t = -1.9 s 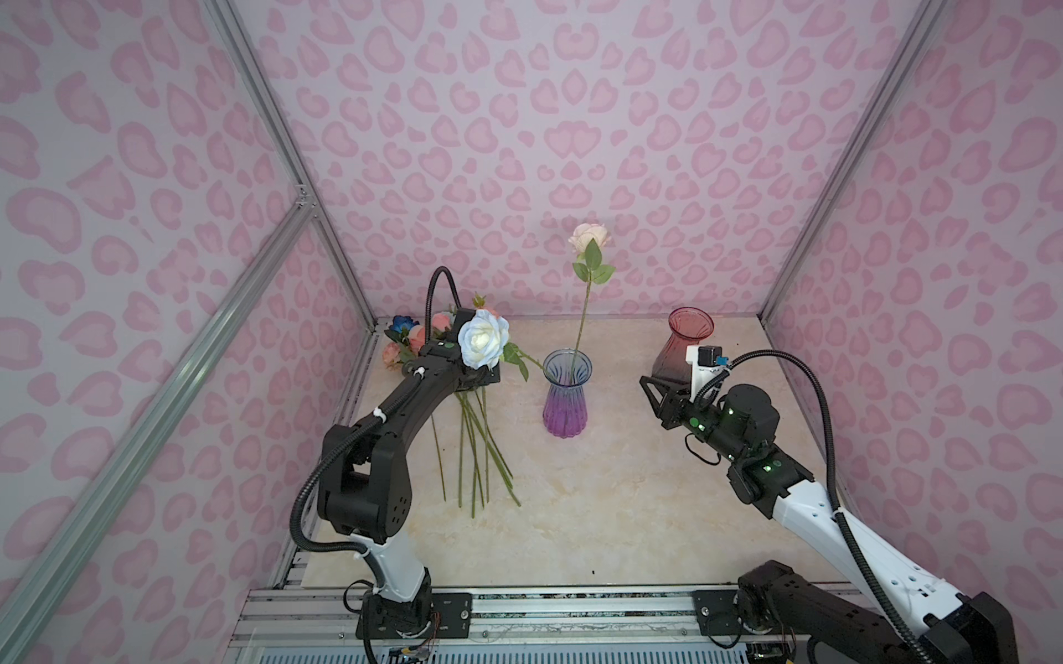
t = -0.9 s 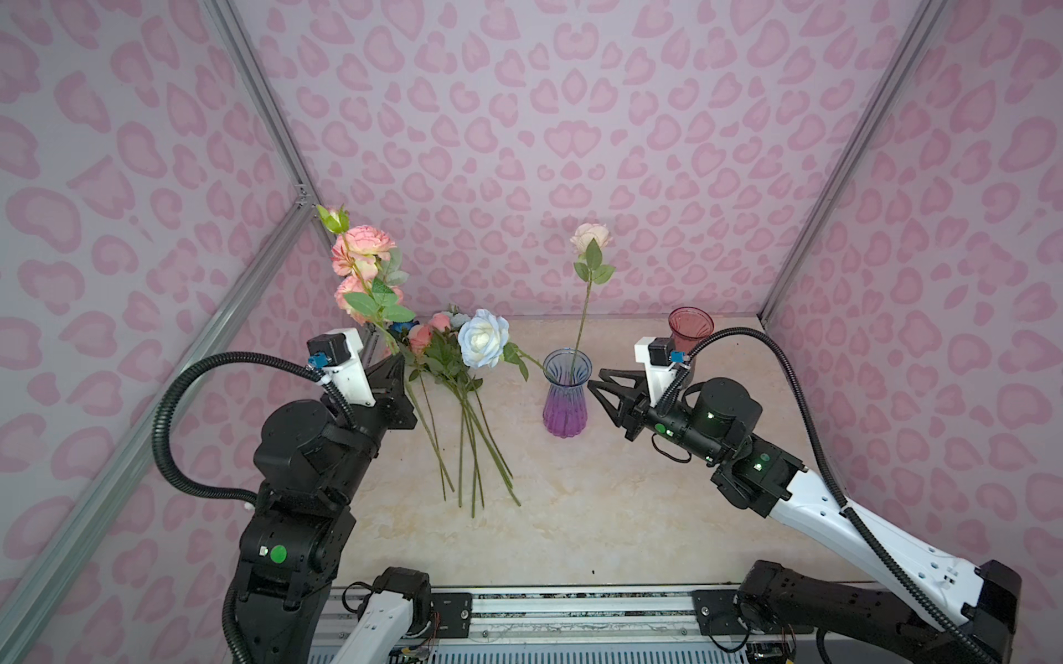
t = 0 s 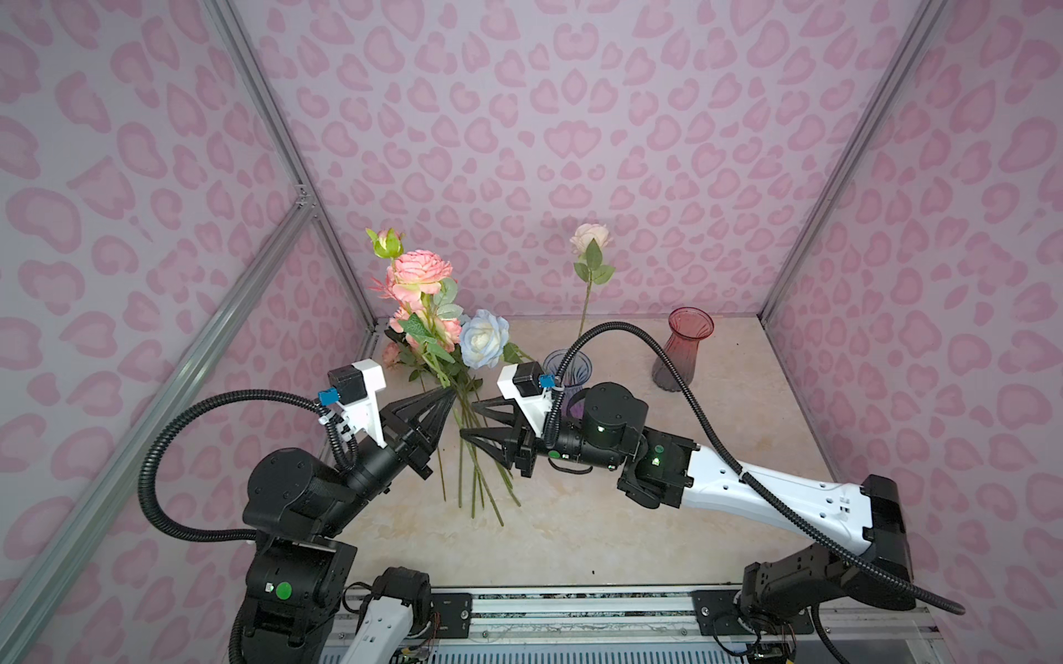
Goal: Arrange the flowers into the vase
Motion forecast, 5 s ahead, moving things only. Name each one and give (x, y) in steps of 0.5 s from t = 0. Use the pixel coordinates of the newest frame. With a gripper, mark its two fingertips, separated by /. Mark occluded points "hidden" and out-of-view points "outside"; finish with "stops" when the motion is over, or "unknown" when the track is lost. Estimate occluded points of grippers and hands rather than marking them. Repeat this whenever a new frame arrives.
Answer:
peach flower spray with bud: (435, 342) (436, 345) (442, 348) (448, 352) (533, 308) (600, 262) (612, 245) (591, 250) (571, 283) (565, 312) (558, 316)
robot's left gripper: (452, 386)/(454, 387) (458, 389)/(460, 390) (450, 388)/(466, 399) (430, 396)/(450, 414) (407, 385)/(427, 392) (418, 381)/(438, 383) (426, 390)/(445, 390) (432, 386)/(450, 386) stops
robot's right gripper: (463, 429)/(474, 406) (450, 416)/(454, 407) (452, 413)/(453, 412) (465, 426)/(465, 424) (526, 384)/(527, 382) (603, 336)/(604, 335) (597, 275)/(598, 275) (576, 286)/(577, 286) (558, 328)/(559, 327) (557, 350)/(558, 349) (555, 354)/(562, 350)

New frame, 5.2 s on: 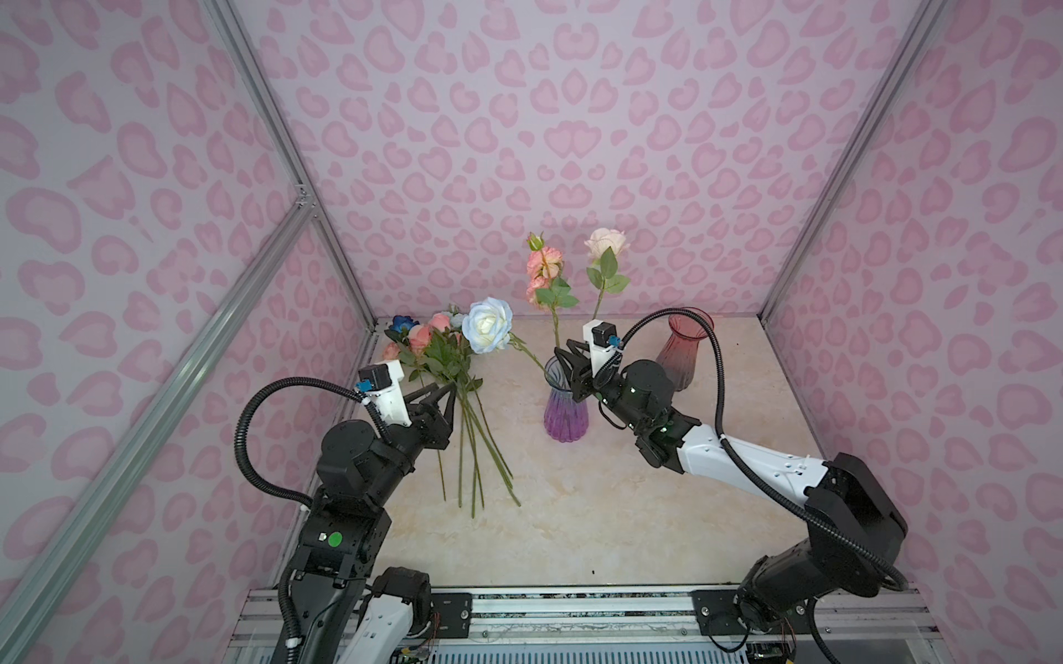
coral pink rose: (453, 385) (453, 385) (453, 385) (453, 385) (453, 385) (453, 385) (452, 382) (450, 377) (445, 378) (440, 369) (395, 340)
robot's left gripper: (437, 385)/(454, 384) (431, 384)/(449, 380) (438, 382)/(454, 373) (456, 383)/(467, 375) (457, 390)/(465, 383) (460, 386)/(463, 383) (460, 388)/(464, 386) (457, 375)/(458, 374) (451, 380)/(452, 380) (446, 371)/(448, 370) (414, 349)/(416, 348)
robot's right gripper: (556, 349)/(567, 342) (578, 355)/(591, 347) (621, 379)/(634, 373) (641, 389)/(653, 384) (640, 390)/(652, 385) (641, 390)/(653, 386) (642, 390)/(654, 385) (640, 391)/(652, 386) (641, 391)/(653, 386) (645, 391)/(657, 387) (637, 384)/(649, 379)

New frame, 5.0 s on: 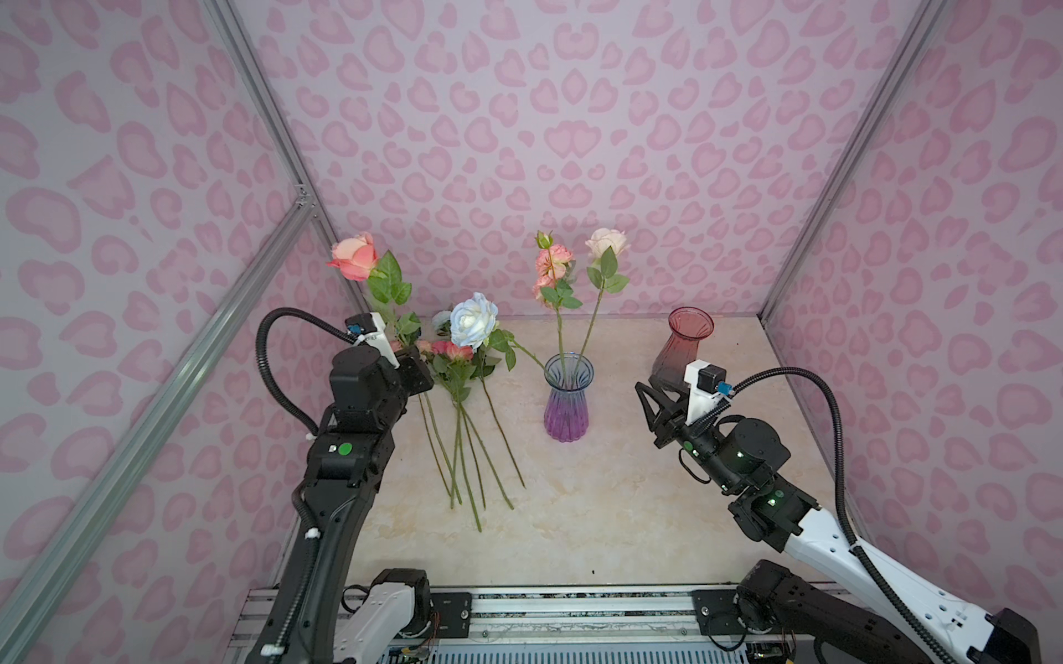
coral pink rose: (395, 340) (386, 348) (386, 353) (391, 350) (395, 345) (417, 326) (502, 255) (553, 216) (558, 193) (542, 244) (538, 296)
robot's left gripper: (414, 349)/(416, 348) (407, 372)/(409, 373) (432, 389)/(434, 390) (436, 384)/(438, 385) (437, 377)/(447, 382) (409, 369)/(441, 386) (407, 370)/(440, 382) (413, 371)/(445, 379) (420, 368)/(450, 374) (423, 367)/(452, 372) (429, 374)/(457, 378)
robot's right gripper: (637, 385)/(649, 379) (532, 425)/(544, 406) (444, 442)/(459, 413) (431, 425)/(440, 409) (441, 415)/(442, 414) (463, 398)/(464, 397) (552, 339)/(553, 338) (583, 286)/(584, 285) (574, 271)/(575, 270) (562, 306)/(563, 305) (560, 351)/(561, 351)

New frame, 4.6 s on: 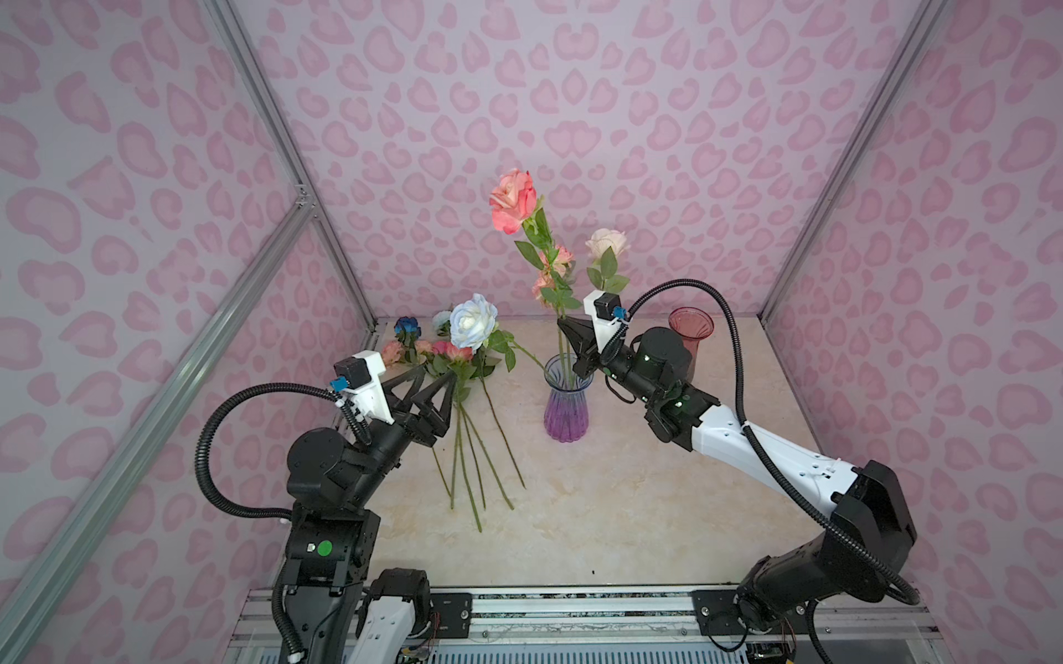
coral pink rose: (536, 266) (537, 305) (523, 324) stops
dark blue rose: (419, 385) (419, 385) (419, 385) (419, 385) (419, 385) (419, 385) (419, 385) (419, 385) (422, 390) (409, 366) (375, 326)
robot's left gripper: (424, 367)/(453, 373) (431, 374)/(458, 378) (431, 374)/(458, 378) (405, 377)/(430, 365) (427, 380)/(444, 368) (430, 384)/(444, 372) (411, 382)/(424, 373) (412, 379)/(421, 375) (418, 381)/(419, 380) (405, 357)/(406, 357) (380, 326)/(382, 325)
robot's right gripper: (560, 320)/(561, 319) (554, 361)/(558, 358) (557, 366)/(565, 361) (589, 360)/(599, 353) (629, 382)/(639, 377) (642, 387)/(652, 384) (640, 388)/(650, 385) (642, 386)/(652, 383) (644, 386)/(653, 383) (640, 385)/(649, 382) (639, 379)/(648, 375)

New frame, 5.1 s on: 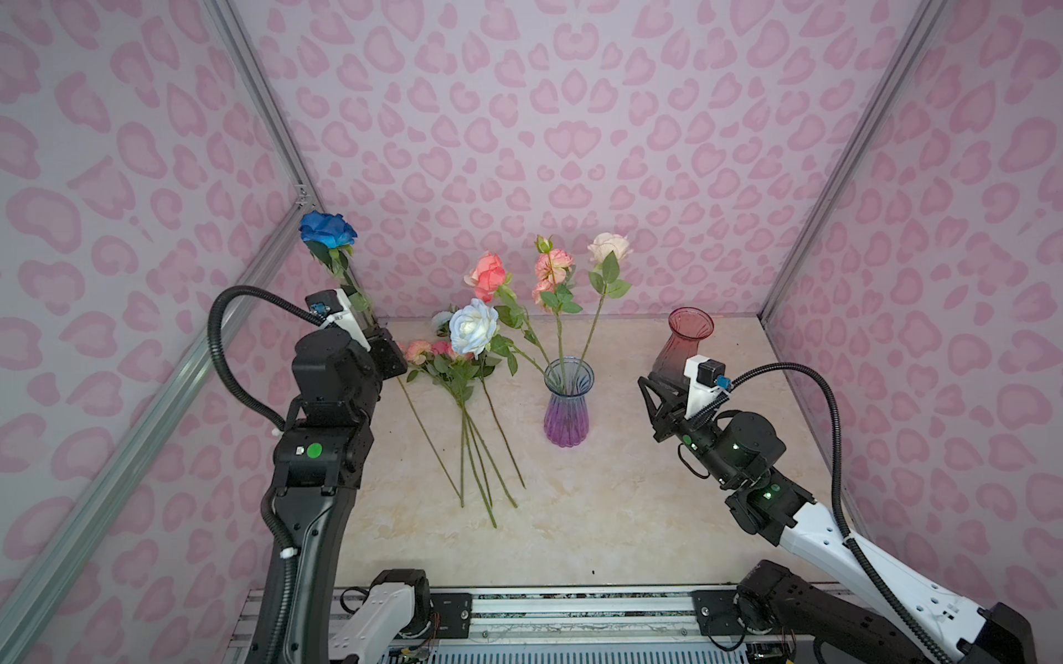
dark blue rose: (370, 320) (377, 307) (447, 287) (568, 253) (578, 188) (584, 257) (574, 306) (587, 299) stops
robot's left gripper: (376, 328)/(378, 328) (397, 335)/(399, 335) (486, 329)/(487, 330) (577, 286)/(579, 288) (579, 221)/(581, 222) (582, 274)/(584, 275) (573, 306)/(580, 308) (551, 295)/(580, 302) (524, 292)/(557, 299) (408, 337)/(437, 333) (422, 376)/(436, 367)

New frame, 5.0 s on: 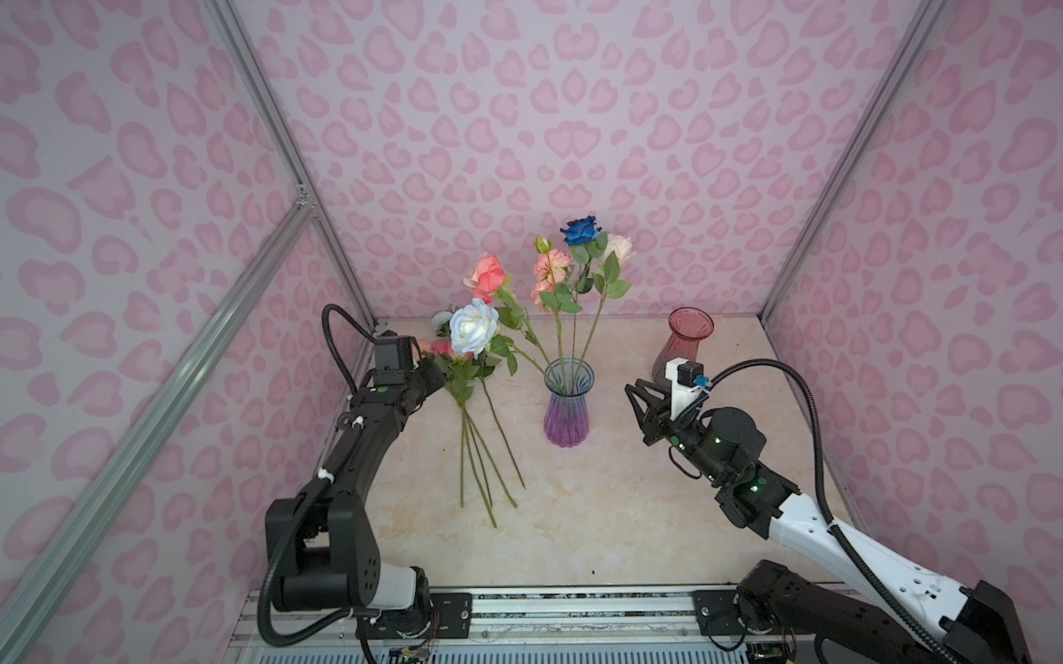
coral pink rose with broad leaves: (462, 410) (462, 410) (465, 408) (464, 405) (457, 396) (434, 366) (385, 328) (434, 300) (490, 270) (546, 237) (572, 244)
robot's left gripper: (426, 378)/(438, 370) (457, 376)/(467, 371) (459, 391)/(464, 389) (462, 379)/(463, 378) (451, 368)/(453, 367) (430, 348)/(432, 348) (396, 333)/(398, 333) (424, 319)/(426, 320) (544, 278)/(546, 280) (571, 243)/(573, 244) (585, 237)/(587, 238)
robot's right gripper: (626, 387)/(635, 382) (626, 393)/(636, 389) (627, 394)/(636, 390) (634, 389)/(644, 386) (665, 366)/(676, 364) (647, 368)/(657, 365) (646, 369)/(656, 365) (644, 369)/(654, 366) (645, 368)/(655, 364) (651, 367)/(661, 364) (652, 371)/(663, 368)

